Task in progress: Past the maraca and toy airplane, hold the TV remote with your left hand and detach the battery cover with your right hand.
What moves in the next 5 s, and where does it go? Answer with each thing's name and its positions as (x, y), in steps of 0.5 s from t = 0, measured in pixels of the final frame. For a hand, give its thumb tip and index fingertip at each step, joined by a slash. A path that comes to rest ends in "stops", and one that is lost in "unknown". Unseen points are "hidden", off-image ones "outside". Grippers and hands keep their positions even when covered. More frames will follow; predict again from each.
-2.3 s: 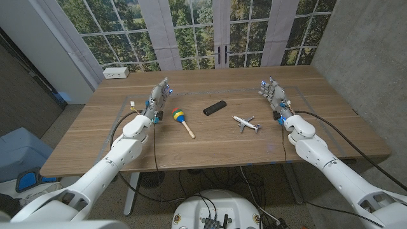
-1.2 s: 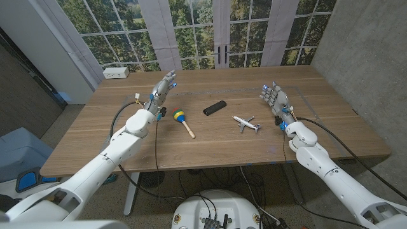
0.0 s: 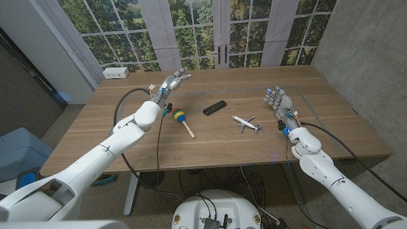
left robot hand: (190, 76)/(186, 69) (196, 78)/(192, 70) (201, 80)/(197, 72) (206, 83)/(201, 74) (209, 86)/(204, 78) (211, 90)/(207, 82) (212, 93)/(208, 86) (213, 97)/(209, 90) (213, 101)/(210, 94) (213, 105)/(210, 96) (213, 108)/(211, 98)
right robot hand: (268, 90)/(277, 86) (270, 90)/(279, 86) (272, 91)/(280, 87) (273, 92)/(282, 87) (274, 93)/(283, 88) (274, 93)/(284, 89) (275, 94)/(285, 90) (276, 95)/(285, 91) stops

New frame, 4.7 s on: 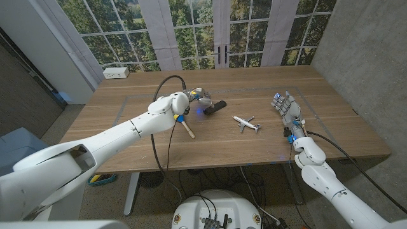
black TV remote: (215, 107) (215, 107) (215, 107) (215, 107) (215, 107) (215, 107) (214, 107) (215, 107) (215, 106) (216, 106) (216, 97)
black battery cover: (213, 109) (213, 109) (213, 109) (213, 109) (213, 109) (213, 108) (212, 107) (213, 107) (213, 106) (214, 106) (214, 97)
left robot hand: (213, 106)/(211, 97) (213, 110)/(211, 99) (213, 113)/(211, 101) (212, 114)/(211, 101) (212, 114)/(212, 102) (211, 114)/(213, 102) (208, 112)/(212, 101) (207, 111)/(211, 101) (205, 110)/(208, 101) (205, 109)/(209, 101) (206, 102)/(209, 93)
right robot hand: (277, 95)/(287, 92) (278, 96)/(289, 93) (279, 97)/(290, 94) (280, 98)/(291, 95) (280, 99)/(292, 96) (281, 100)/(293, 96) (282, 100)/(293, 97) (282, 100)/(293, 97) (282, 100)/(293, 97) (282, 99)/(293, 96) (280, 97)/(287, 94)

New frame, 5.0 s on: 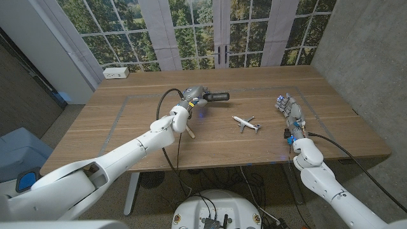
black TV remote: (216, 97) (219, 104) (222, 110) (221, 110) (221, 110) (221, 110) (221, 110) (221, 110) (223, 111) (227, 113) (223, 113)
black battery cover: (214, 97) (218, 106) (221, 113) (221, 113) (221, 113) (221, 113) (221, 113) (221, 113) (222, 114) (229, 115) (224, 116)
left robot hand: (206, 102)/(209, 93) (207, 99)/(210, 92) (208, 96)/(213, 90) (212, 97)/(216, 86) (213, 100)/(220, 90) (213, 105)/(224, 95) (214, 107)/(226, 99) (215, 108)/(227, 101) (217, 109)/(228, 105) stops
right robot hand: (280, 97)/(287, 94) (276, 95)/(281, 92) (272, 93)/(275, 89) (269, 92)/(272, 88) (269, 91)/(273, 87) (270, 91)/(276, 87) (272, 92)/(279, 88) (274, 92)/(281, 88) stops

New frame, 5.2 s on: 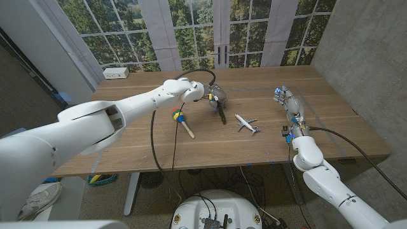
black TV remote: (221, 113) (221, 108) (221, 102) (221, 96) (220, 90) (219, 86) (219, 83) (219, 81) (221, 80) stops
black battery cover: (223, 116) (223, 110) (224, 104) (224, 97) (223, 91) (222, 86) (222, 84) (223, 81) (224, 80) stops
left robot hand: (217, 109)/(224, 107) (215, 104)/(221, 101) (213, 99)/(218, 96) (212, 94)/(215, 90) (211, 90)/(214, 84) (210, 86)/(212, 80) (209, 84)/(212, 78) (210, 83)/(213, 76) (212, 82)/(215, 76) stops
right robot hand: (277, 90)/(284, 87) (275, 91)/(280, 87) (273, 91)/(276, 87) (269, 90)/(271, 86) (263, 87)/(265, 84) (256, 85)/(260, 81) (249, 85)/(255, 79) (242, 86)/(249, 77) (236, 87)/(242, 75) (234, 88)/(238, 76) (232, 87)/(234, 76)

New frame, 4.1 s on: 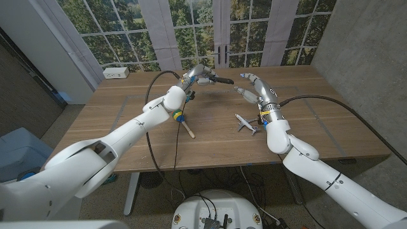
black TV remote: (221, 80) (222, 81) (223, 81) (225, 81) (225, 81) (226, 82) (226, 83) (226, 83) (226, 83) (228, 83) (230, 86)
left robot hand: (212, 82)/(216, 76) (213, 82)/(217, 76) (215, 83)/(218, 77) (216, 83)/(219, 78) (216, 85)/(220, 78) (218, 85)/(221, 79) (219, 86)/(222, 79) (218, 86)/(222, 79) (215, 85)/(219, 80) (218, 83)/(225, 78) (222, 86)/(228, 80)
right robot hand: (235, 88)/(241, 75) (233, 88)/(237, 76) (232, 87)/(233, 76) (231, 87)/(230, 77) (230, 86)/(228, 77) (229, 86)/(228, 78) (228, 87)/(229, 78) (227, 86)/(231, 78) (227, 83)/(236, 76) stops

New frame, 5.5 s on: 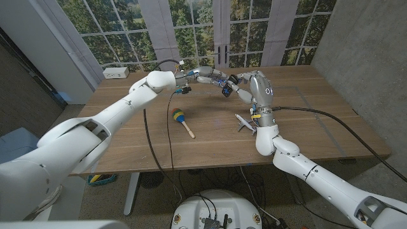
black TV remote: (230, 85) (229, 83) (228, 81) (227, 80) (226, 78) (225, 77) (225, 74) (226, 74) (226, 76) (228, 106) (228, 112)
black battery cover: (231, 81) (231, 80) (230, 78) (230, 77) (230, 76) (230, 75) (230, 74) (238, 76) (247, 78) (252, 77) (254, 77)
small dark battery: hidden hidden hidden hidden hidden hidden hidden hidden hidden (225, 124) (230, 131)
left robot hand: (219, 84)/(228, 79) (219, 86)/(227, 79) (219, 88)/(226, 78) (219, 87)/(224, 77) (219, 86)/(222, 75) (219, 84)/(220, 73) (218, 78)/(218, 67) (219, 78)/(221, 68) (218, 78)/(220, 68) (222, 75)/(223, 69) (221, 74)/(221, 69)
right robot hand: (228, 82)/(237, 76) (228, 80)/(237, 74) (227, 79)/(237, 72) (228, 78)/(236, 72) (228, 78)/(235, 72) (229, 78)/(234, 72) (232, 79)/(235, 73) (238, 80)/(240, 74) (251, 80)/(251, 75) (256, 80)/(256, 75) (259, 80)/(259, 75)

